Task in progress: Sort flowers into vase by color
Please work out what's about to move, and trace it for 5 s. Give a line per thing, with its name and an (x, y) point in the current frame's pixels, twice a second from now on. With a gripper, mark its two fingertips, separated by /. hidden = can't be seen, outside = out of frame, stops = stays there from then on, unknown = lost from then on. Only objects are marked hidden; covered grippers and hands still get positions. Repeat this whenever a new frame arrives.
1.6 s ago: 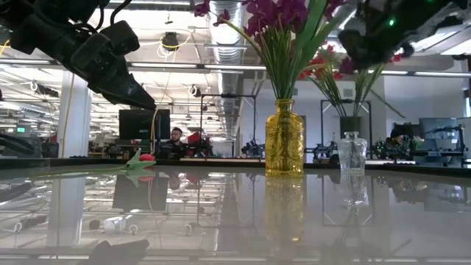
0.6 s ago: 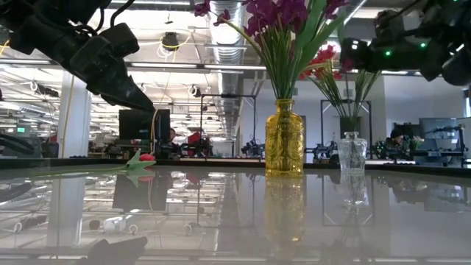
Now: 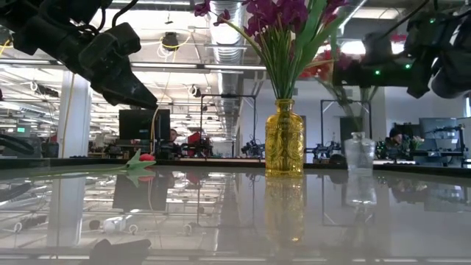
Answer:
red tulip: (341, 68) (343, 72) (347, 77) (352, 86) (364, 93) stops
red tulip: (109, 167) (109, 167) (109, 167) (109, 167) (109, 167) (109, 167) (109, 167) (123, 162) (153, 150) (190, 61) (197, 15)
robot's left gripper: (156, 107)/(156, 103) (157, 108)/(157, 104) (158, 109)/(158, 105) (159, 110)/(159, 106) (158, 110)/(159, 106) (136, 125)/(142, 121) (116, 156)/(126, 154) (113, 176)/(122, 176) (142, 158)/(142, 158) (209, 36)/(209, 36) outside
robot's right gripper: (337, 75)/(337, 75) (337, 77)/(337, 77) (347, 84)/(347, 84) (345, 88)/(349, 88) (353, 94)/(367, 91) (353, 83)/(369, 74) (350, 73)/(367, 67) (349, 58)/(364, 59) (382, 18)/(386, 32) outside outside

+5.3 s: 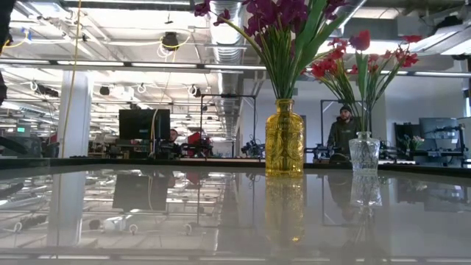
red tulip: hidden hidden hidden hidden hidden (352, 18) (352, 15) (353, 11) (354, 7) (357, 12) (360, 32)
robot's left gripper: outside outside outside outside (243, 21)/(245, 9) (219, 30)/(221, 19) (185, 39)/(188, 30) (182, 40)/(185, 31) (182, 42)/(185, 32) (181, 43)/(184, 34) (180, 62)/(183, 54)
robot's right gripper: outside outside outside outside outside (344, 30)/(345, 30) (340, 27)/(341, 28) (344, 10)/(344, 10) outside outside (353, 46)/(354, 46)

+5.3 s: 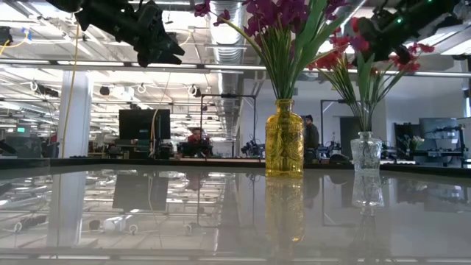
red tulip: (361, 53) (367, 54) (370, 50) (373, 45) (376, 38) (382, 29) (389, 32) (394, 52) (390, 62) (385, 64) (380, 71)
robot's right gripper: (351, 64)/(352, 64) (358, 69)/(358, 69) (359, 72)/(359, 73) (358, 63)/(358, 63) (361, 55)/(361, 55) (369, 43)/(369, 44) (382, 15)/(383, 16) (390, 47)/(391, 48) (384, 57)/(385, 57) (379, 57)/(379, 57) (369, 73)/(369, 74)

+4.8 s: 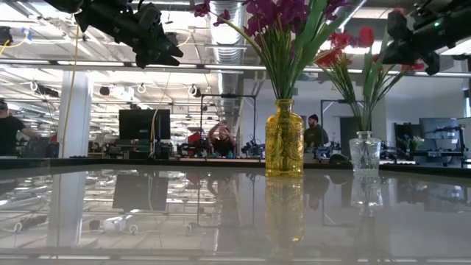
red tulip: (366, 91) (362, 91) (358, 91) (359, 91) (359, 91) (356, 92) stops
red tulip: (383, 67) (376, 77) (369, 87) (370, 89) (371, 91) (369, 93) (364, 94) stops
bunch of small red flowers: (366, 85) (363, 85) (359, 85) stops
robot's left gripper: (179, 63)/(182, 55) (178, 63)/(182, 55) (178, 64)/(181, 56) (178, 64)/(181, 56) (178, 64)/(181, 56) (173, 75)/(175, 67) (155, 93)/(156, 85) (152, 96)/(153, 87) (150, 96)/(150, 87) (140, 107)/(140, 100) (137, 114)/(138, 106)
robot's right gripper: (373, 63)/(374, 64) (364, 76)/(364, 76) (353, 91)/(353, 91) (353, 83)/(360, 87) (370, 52)/(378, 60) (387, 49)/(387, 66) (374, 75)/(368, 93) (370, 24)/(362, 44) (388, 39)/(372, 60) (371, 107)/(368, 111) (360, 114)/(359, 115)

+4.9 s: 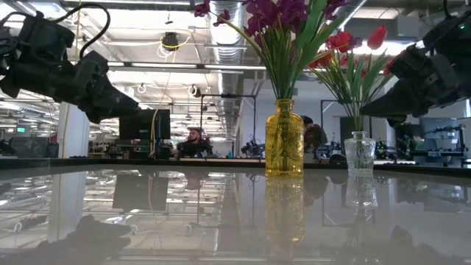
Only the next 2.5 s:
robot's left gripper: (137, 113)/(137, 106) (125, 131)/(132, 124) (120, 138)/(127, 133) stops

